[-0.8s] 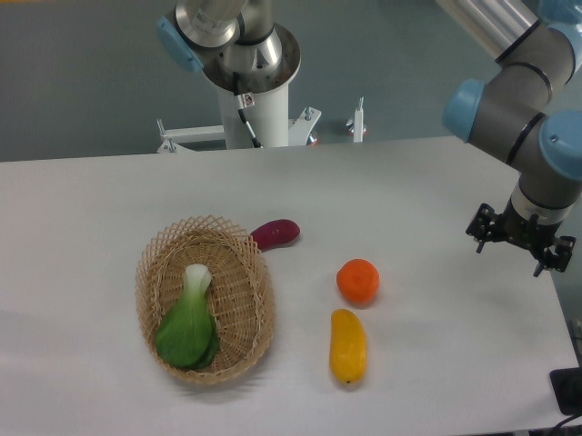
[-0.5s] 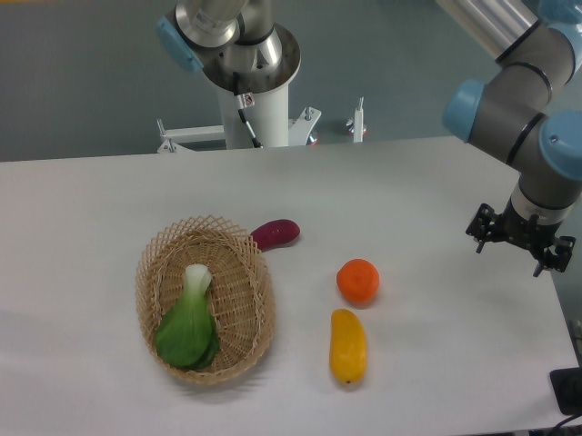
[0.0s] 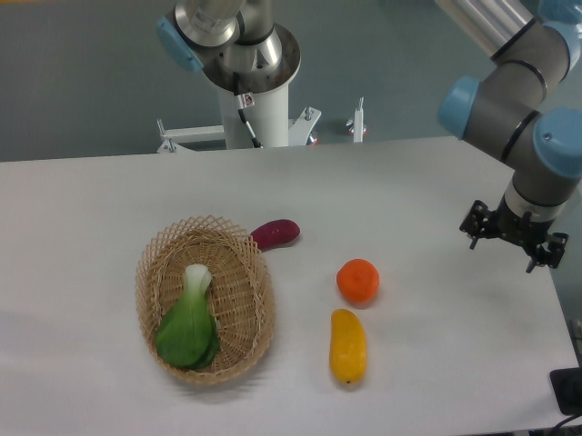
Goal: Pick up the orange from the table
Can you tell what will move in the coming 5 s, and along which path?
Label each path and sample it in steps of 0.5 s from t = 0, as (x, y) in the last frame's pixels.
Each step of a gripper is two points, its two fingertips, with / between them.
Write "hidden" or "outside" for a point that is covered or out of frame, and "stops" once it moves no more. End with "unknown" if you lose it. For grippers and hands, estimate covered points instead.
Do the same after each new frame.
orange: (358, 281) (358, 281) (358, 281) (358, 281) (358, 281) (358, 281) (359, 281) (362, 282) (377, 284) (412, 283) (435, 283)
gripper: (531, 269)/(477, 247) (506, 262)/(455, 240) (464, 267)/(415, 247) (430, 270)/(385, 248) (402, 282)/(358, 260) (388, 289)/(344, 269) (380, 292)/(336, 272) (380, 292)/(343, 276) (393, 295)/(355, 278) (436, 292)/(395, 279) (462, 292)/(418, 278)

